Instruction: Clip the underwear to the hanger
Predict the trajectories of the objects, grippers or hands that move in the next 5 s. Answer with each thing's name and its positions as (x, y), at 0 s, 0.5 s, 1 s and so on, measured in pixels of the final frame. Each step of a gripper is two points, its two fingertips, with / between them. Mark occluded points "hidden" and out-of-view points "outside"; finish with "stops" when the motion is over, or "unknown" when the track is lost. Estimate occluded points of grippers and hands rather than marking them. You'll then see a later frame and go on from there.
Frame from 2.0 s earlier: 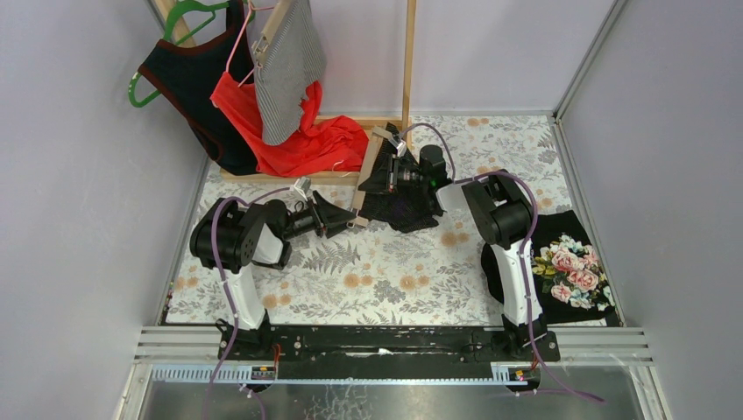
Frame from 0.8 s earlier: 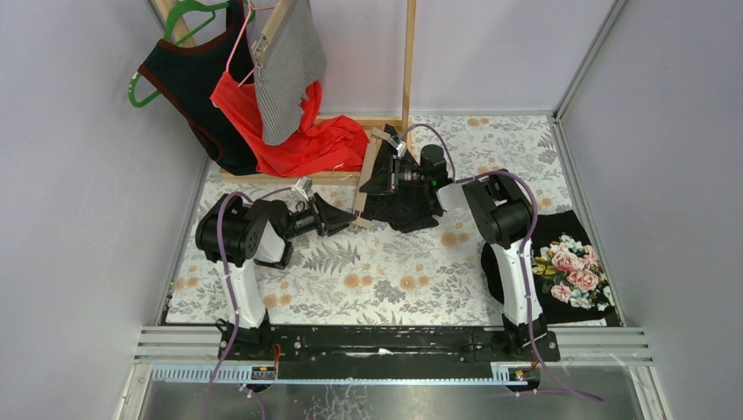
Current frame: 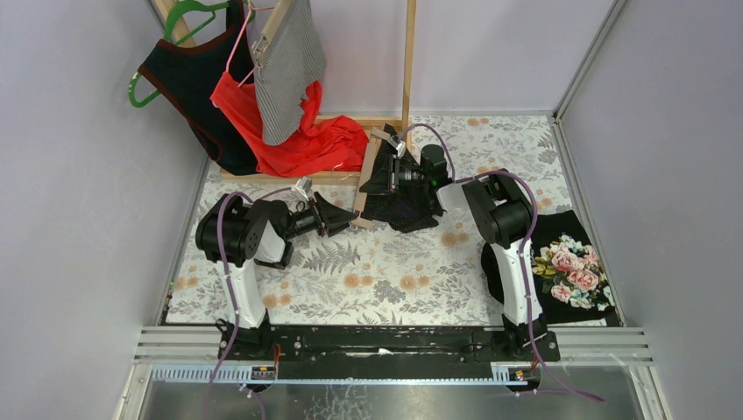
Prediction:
wooden clip hanger: (367, 178) (367, 178) (367, 178) (366, 175) (363, 170) (361, 165) stops
black underwear: (401, 189) (401, 189) (401, 189) (400, 188) (398, 185) (396, 179) stops
robot's left gripper: (355, 219)/(356, 214) (358, 218)/(359, 213) (360, 215)/(360, 215) (360, 214)/(360, 213) (355, 203)/(355, 203) (355, 193)/(355, 192) (354, 192)/(354, 192) (352, 192)/(352, 192) stops
robot's right gripper: (359, 190)/(360, 191) (359, 190)/(360, 191) (360, 190)/(360, 191) (359, 186)/(360, 190) (368, 183)/(368, 189) (376, 186)/(381, 187) (383, 214)/(398, 206) (372, 221)/(393, 203) (358, 225)/(374, 209) (352, 218)/(364, 203) (352, 217)/(364, 203)

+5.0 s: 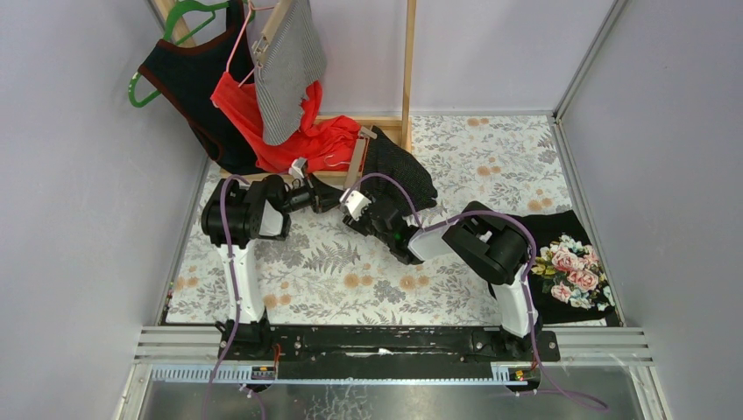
robot's right gripper: (353, 216)/(364, 203) (352, 214)/(362, 201) (354, 214)/(363, 203) (362, 211)/(365, 208) (365, 204)/(367, 202) (366, 207)/(368, 205) (366, 208)/(368, 206) (364, 208)/(366, 206) stops

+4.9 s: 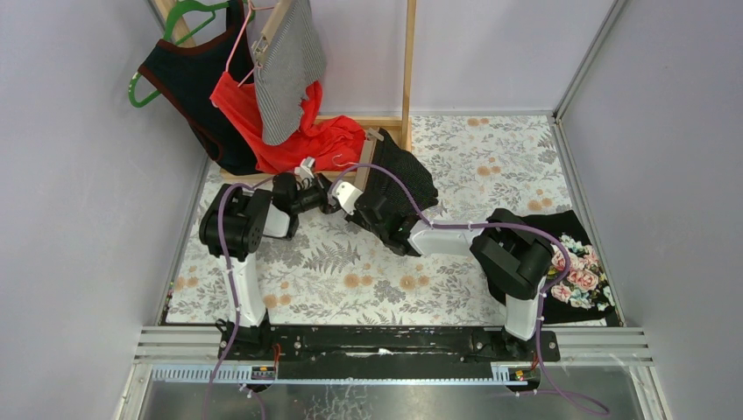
robot's left gripper: (357, 194)/(358, 193) (358, 194)/(358, 192) (357, 190)/(358, 185) (357, 192)/(358, 187) (358, 202)/(358, 199) (359, 207)/(360, 205) (360, 209)/(362, 207) stops
robot's right gripper: (359, 209)/(360, 207) (359, 208)/(360, 206) (342, 220)/(354, 204) (361, 202)/(383, 184) (358, 177)/(381, 164) (365, 166)/(385, 164) (351, 153)/(366, 147) (356, 185)/(368, 175) (348, 179)/(360, 166) (345, 176)/(356, 164) (348, 172)/(352, 167)

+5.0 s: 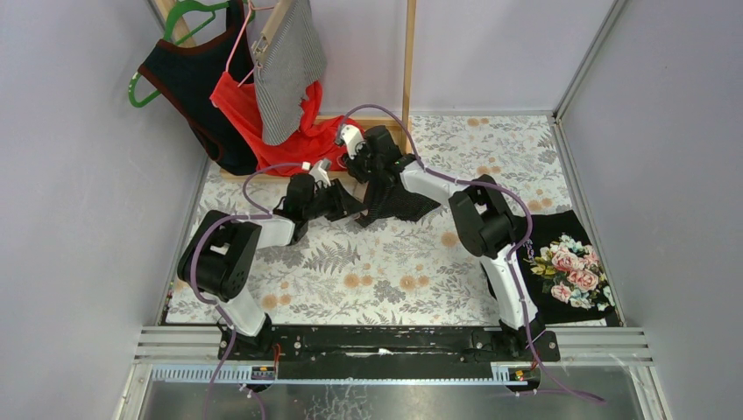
wooden clip hanger: (363, 182) (359, 182) (363, 183) (367, 181) (364, 179) (362, 179) (361, 174) (361, 149) (365, 90) (352, 57) (345, 32)
black underwear: (398, 190) (392, 194) (392, 196) (393, 204) (393, 207) (392, 208) (390, 208) (385, 188) (375, 131) (353, 89) (358, 63)
robot's left gripper: (362, 208)/(366, 207) (356, 209)/(368, 204) (345, 194)/(361, 186) (349, 174)/(363, 170) (357, 184)/(366, 183) (362, 186)/(365, 185) (361, 186)/(362, 186) (358, 156)/(360, 156) (360, 90)/(362, 90) (340, 70)/(342, 70) (338, 36)/(340, 36)
robot's right gripper: (348, 172)/(352, 167) (355, 164)/(355, 164) (363, 168)/(363, 168) (359, 164)/(360, 164) (357, 162)/(357, 161) (354, 162)/(354, 162) (351, 165)/(357, 157) (350, 136)/(372, 114) (408, 73)/(449, 59) (416, 89)/(455, 77) (413, 93)/(450, 81)

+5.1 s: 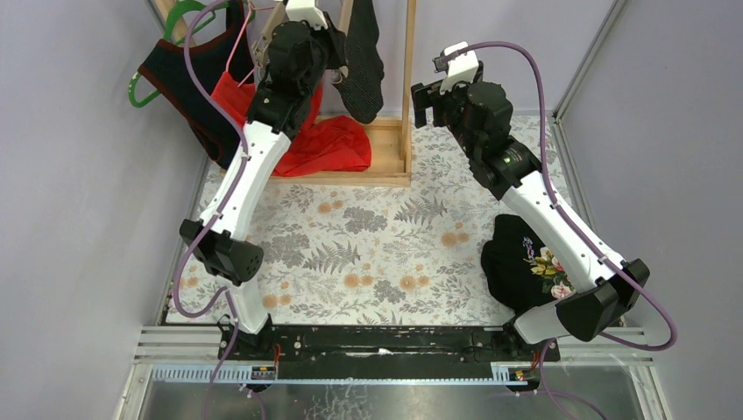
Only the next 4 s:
wooden clip hanger: (344, 26) (341, 16) (326, 12) (323, 17) (316, 29) (313, 47) (325, 28) (324, 21) (320, 20)
black underwear: (362, 57) (356, 44) (346, 42) (330, 59) (328, 83) (325, 100) (339, 80) (335, 73) (328, 70)
robot's left gripper: (338, 32)/(340, 32) (334, 21)/(336, 21) (319, 14)/(321, 13) (306, 21)/(331, 15) (276, 44)/(313, 32) (300, 75)/(333, 72) (317, 46)/(350, 47) (325, 28)/(357, 29) (299, 73)/(331, 75)
robot's right gripper: (412, 94)/(449, 82) (410, 97)/(446, 84) (408, 98)/(444, 85) (406, 100)/(441, 87) (407, 108)/(445, 96) (425, 150)/(462, 143) (426, 150)/(463, 143) (427, 152)/(464, 145) (434, 157)/(471, 152)

